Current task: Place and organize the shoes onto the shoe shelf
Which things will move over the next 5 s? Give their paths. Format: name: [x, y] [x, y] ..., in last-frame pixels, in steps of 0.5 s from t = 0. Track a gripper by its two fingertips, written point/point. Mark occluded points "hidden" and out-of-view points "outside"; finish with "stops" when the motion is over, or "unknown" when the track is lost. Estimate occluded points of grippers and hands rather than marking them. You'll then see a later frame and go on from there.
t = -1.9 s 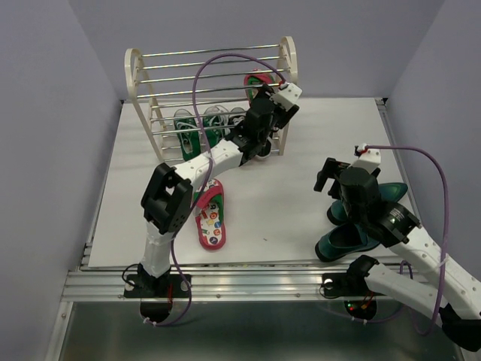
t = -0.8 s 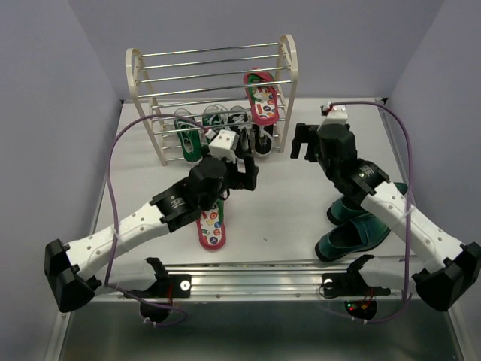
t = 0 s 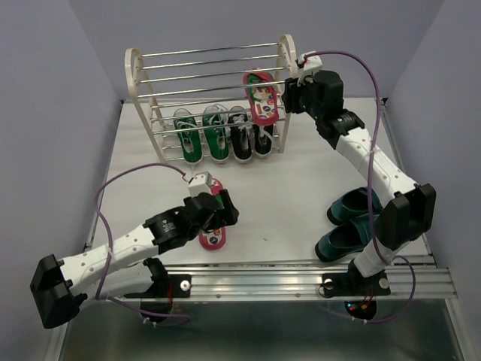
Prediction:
pink patterned flip-flop: [210, 214] [210, 214] [210, 214] [210, 214] [210, 214] [211, 213] [215, 209] [231, 190] [243, 194] [248, 215] [248, 215]
robot's left gripper: [214, 216]/[237, 212] [214, 215]/[238, 210] [215, 214]/[238, 209] [214, 215]/[237, 208] [214, 214]/[237, 207] [215, 217]/[234, 211] [223, 211]/[223, 211] [231, 184]/[231, 184] [242, 176]/[242, 176] [245, 214]/[269, 225] [252, 221]/[263, 226]
robot's right gripper: [281, 96]/[293, 92] [286, 94]/[288, 94] [289, 94]/[303, 91] [287, 95]/[291, 94] [289, 102]/[294, 101] [283, 106]/[304, 101] [295, 127]/[316, 124] [308, 134]/[328, 132] [310, 134]/[331, 132] [310, 137]/[331, 136] [310, 138]/[331, 137]

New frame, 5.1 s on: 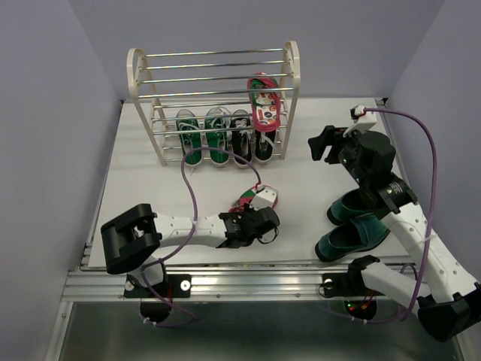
pink patterned flip-flop: [247, 214] [242, 193] [227, 153] [223, 128] [222, 110] [223, 101] [223, 101] [224, 101] [231, 107] stops
robot's left gripper: [253, 220]/[258, 222] [247, 202]/[247, 202] [232, 167]/[232, 167] [227, 130]/[227, 130] [231, 115]/[231, 115] [233, 107]/[233, 107] [234, 105]/[234, 105] [238, 103]/[238, 103] [237, 97]/[252, 101] [235, 97]/[258, 104] [259, 122]/[285, 134]
robot's right gripper: [310, 138]/[331, 137] [312, 138]/[334, 137] [314, 138]/[336, 137] [319, 136]/[341, 136] [319, 136]/[342, 136] [320, 136]/[343, 136] [320, 136]/[343, 136] [321, 136]/[344, 136] [321, 136]/[344, 136] [321, 137]/[344, 136] [320, 140]/[348, 143]

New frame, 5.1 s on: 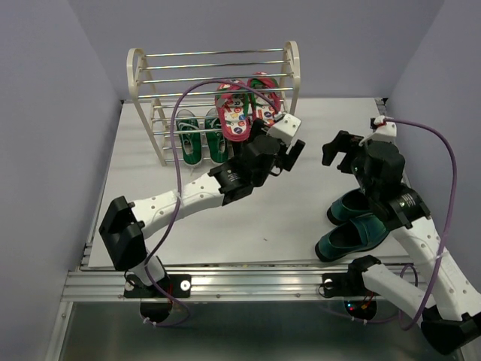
shiny green loafer: [365, 203] [365, 203] [365, 203] [365, 203] [365, 203] [365, 203] [365, 203] [351, 197] [308, 180] [248, 179] [208, 166]
robot's left gripper: [266, 132]/[291, 146] [320, 172]/[343, 188] [335, 203]/[356, 217] [332, 200]/[354, 210] [329, 195]/[352, 202] [328, 196]/[349, 204] [338, 202]/[347, 206] [324, 200]/[324, 200] [274, 185]/[274, 185] [210, 194]/[210, 194] [174, 183]/[174, 183]
robot's right gripper: [326, 144]/[354, 149] [374, 169]/[401, 188] [388, 174]/[415, 195] [379, 170]/[408, 187] [378, 169]/[407, 186] [377, 169]/[406, 185] [383, 167]/[413, 183] [384, 166]/[414, 183] [378, 164]/[409, 179] stops

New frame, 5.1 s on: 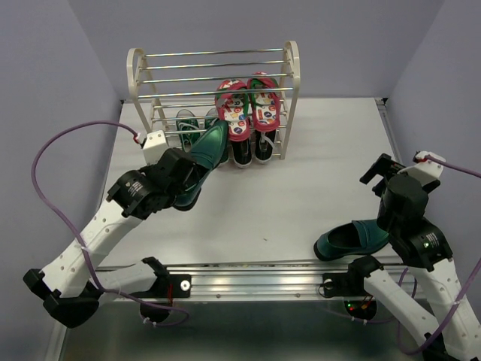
shiny green loafer: [201, 164] [197, 137] [199, 116] [205, 102] [203, 101] [200, 100] [198, 115] [210, 138] [230, 139] [236, 69] [246, 59]
robot's left gripper: [171, 181]/[171, 181] [162, 160]/[162, 160] [176, 134]/[176, 134] [186, 126]/[186, 126] [186, 123]/[186, 123] [187, 123]/[187, 123] [191, 127]/[191, 127] [179, 162]/[179, 162] [198, 159]/[198, 159] [199, 94]/[199, 94] [227, 85]/[227, 85]

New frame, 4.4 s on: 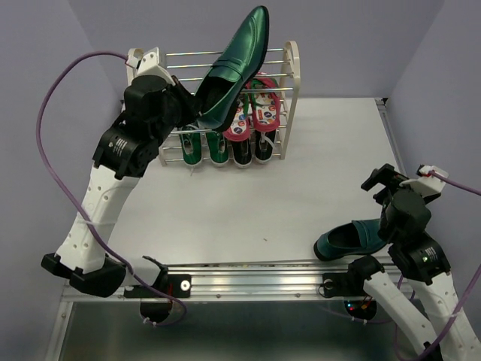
shiny green loafer: [234, 71] [244, 61] [254, 51] [259, 47] [267, 51] [268, 66] stops
shiny green loafer: [356, 238] [356, 238] [356, 238] [356, 238] [356, 238] [356, 238] [356, 238] [356, 238] [356, 238] [348, 230] [311, 192]
robot's left gripper: [200, 101]/[201, 101] [216, 86]/[216, 86] [240, 81]/[240, 81] [233, 83]/[233, 83] [241, 81]/[245, 78] [249, 72]/[260, 62] [271, 70]/[283, 60] [252, 83]/[277, 68] [187, 133]/[213, 124] [193, 183]/[218, 177] [192, 190]/[215, 183]
robot's right gripper: [377, 168]/[406, 184] [376, 169]/[405, 184] [380, 169]/[408, 186] [381, 170]/[409, 186] [386, 170]/[414, 188] [386, 171]/[414, 188] [386, 171]/[413, 189] [377, 167]/[406, 185] [339, 185]/[366, 200] [324, 235]/[326, 237] [291, 212]/[292, 212]

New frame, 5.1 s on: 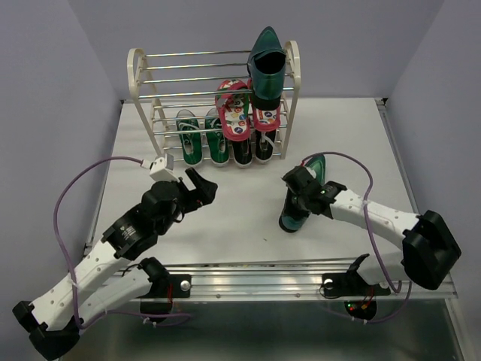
shiny green loafer: [304, 193] [296, 193] [288, 193] [288, 193] [291, 196] [290, 126] [269, 62] [206, 38] [224, 56] [228, 68] [227, 68]
robot's left gripper: [193, 192]/[216, 185] [208, 202]/[230, 194] [234, 208]/[256, 202] [267, 211]/[285, 207] [273, 209]/[273, 209] [249, 175]/[249, 175] [224, 92]/[224, 92] [183, 70]/[183, 70] [205, 76]/[211, 73] [200, 64]/[225, 49] [181, 70]/[209, 59]
robot's right gripper: [283, 213]/[284, 213] [255, 201]/[280, 204] [293, 186]/[320, 193] [323, 182]/[352, 192] [332, 180]/[361, 189] [349, 174]/[380, 186] [346, 177]/[376, 189] [343, 178]/[373, 189] [342, 177]/[372, 187] [341, 176]/[371, 186] [333, 178]/[363, 185]

